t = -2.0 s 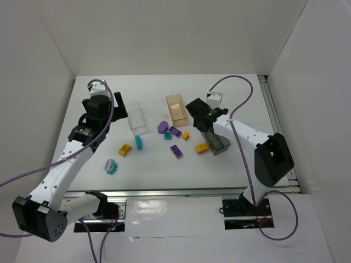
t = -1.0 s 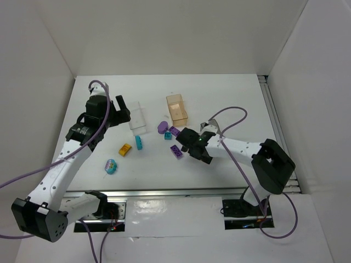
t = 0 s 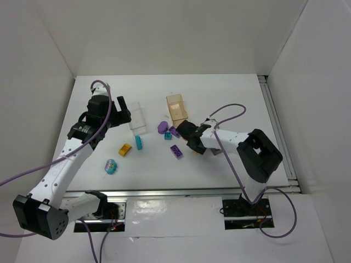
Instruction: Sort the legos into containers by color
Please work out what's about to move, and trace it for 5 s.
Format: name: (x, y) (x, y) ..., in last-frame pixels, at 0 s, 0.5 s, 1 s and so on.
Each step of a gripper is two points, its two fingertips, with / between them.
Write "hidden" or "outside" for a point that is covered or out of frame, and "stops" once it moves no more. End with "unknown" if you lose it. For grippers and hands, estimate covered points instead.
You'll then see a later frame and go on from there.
rounded yellow lego: (202, 148) hidden (211, 133) hidden (213, 139) stops
small yellow lego: (186, 136) (186, 136) (186, 136) (186, 136) (186, 136) (188, 136) hidden hidden (208, 130) stops
robot's left gripper: (110, 117)/(128, 113) (110, 119)/(128, 114) (110, 119)/(128, 115) (110, 120)/(128, 116) (109, 121)/(128, 116) (109, 121)/(128, 117) (111, 122)/(129, 117) (109, 123)/(127, 119) (91, 123)/(109, 115) (99, 126)/(116, 120) (101, 127)/(118, 121)
robot's right gripper: (194, 145)/(201, 149) (199, 130)/(205, 133) (207, 119)/(221, 128) (186, 130)/(199, 135) (184, 132)/(194, 135) (187, 134)/(191, 135) (207, 118)/(211, 120) (193, 123)/(207, 128) (144, 149)/(161, 145) (163, 147)/(180, 142) (170, 150)/(182, 146)

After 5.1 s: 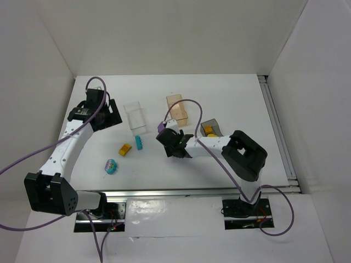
oval teal printed lego: (111, 166) (111, 166) (111, 166) (111, 166) (111, 166) (112, 165) (115, 160) (117, 140) (130, 113) hidden hidden
robot's left gripper: (101, 127)/(118, 121) (101, 127)/(118, 121) (104, 132)/(121, 127) (103, 150)/(120, 142) (100, 163)/(115, 151) (106, 168)/(118, 158) (111, 165)/(118, 160) (111, 135)/(117, 131) (123, 116)/(137, 109) (132, 138)/(144, 135) (136, 145)/(144, 142)
robot's right gripper: (171, 150)/(181, 147) (174, 139)/(180, 137) (176, 102)/(182, 102) (169, 103)/(185, 102) (174, 101)/(190, 101) (178, 107)/(194, 107) (180, 107)/(196, 108) (183, 106)/(200, 106) (192, 109)/(210, 110) (192, 111)/(209, 113) (191, 114)/(208, 115)

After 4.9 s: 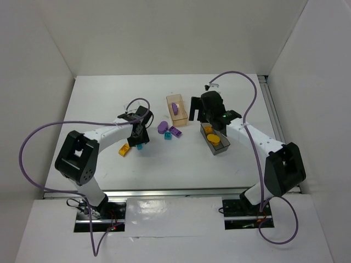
long teal lego: (139, 142) (140, 142) (141, 132) (136, 116) (137, 113) (137, 113) (137, 113) hidden hidden hidden hidden
small square teal lego: (168, 135) (168, 135) (168, 135) (168, 135) (168, 135) (168, 135) (168, 135) hidden (137, 129) stops
robot's left gripper: (135, 145)/(144, 143) (140, 141)/(141, 140) (140, 132)/(142, 132) (133, 111)/(143, 108) (146, 119)/(158, 117) (161, 138)/(174, 139) (166, 138)/(171, 138) (156, 127)/(161, 127) (132, 120)/(148, 118) (119, 133)/(136, 128) (117, 147)/(133, 141)
robot's right gripper: (191, 114)/(208, 115) (192, 114)/(210, 115) (193, 114)/(211, 115) (194, 113)/(212, 114) (197, 110)/(215, 111) (197, 111)/(215, 113) (196, 112)/(214, 113) (196, 113)/(214, 114) (195, 115)/(213, 116) (194, 117)/(211, 118) (190, 118)/(208, 119)

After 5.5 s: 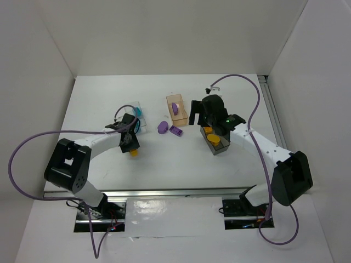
rectangular yellow lego: (133, 150) (159, 144) (205, 130) (218, 135) (217, 134) hidden (217, 134) hidden hidden (217, 134) hidden
rectangular purple lego: (176, 131) (176, 131) (176, 131) (176, 131) (176, 131) (176, 131) (176, 131) hidden hidden (179, 116) hidden
robot's left gripper: (129, 150)/(136, 148) (157, 142)/(162, 141) (208, 127)/(212, 127) (212, 131)/(225, 130) (150, 107)/(164, 104) (125, 117)/(140, 112) (126, 117)/(140, 112) (125, 118)/(139, 114) (122, 119)/(137, 115) (116, 118)/(131, 112) (113, 119)/(127, 113)
robot's right gripper: (190, 118)/(208, 119) (199, 117)/(217, 120) (228, 110)/(245, 120) (236, 110)/(253, 121) (201, 118)/(219, 120) (175, 139)/(190, 132) (170, 135)/(182, 128) (174, 134)/(180, 131) (176, 107)/(183, 105) (175, 113)/(189, 111) (161, 127)/(176, 128)

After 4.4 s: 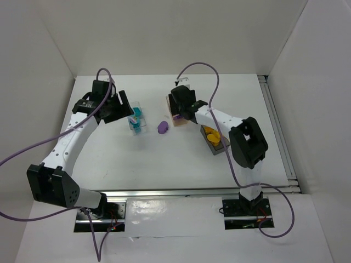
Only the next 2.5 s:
rounded purple lego: (163, 127) (163, 127) (163, 127) hidden hidden (178, 112)
robot's right gripper: (175, 109)/(189, 106) (160, 126)/(176, 125) (156, 125)/(171, 128) (157, 128)/(168, 129) (169, 110)/(181, 111) (173, 100)/(190, 102)

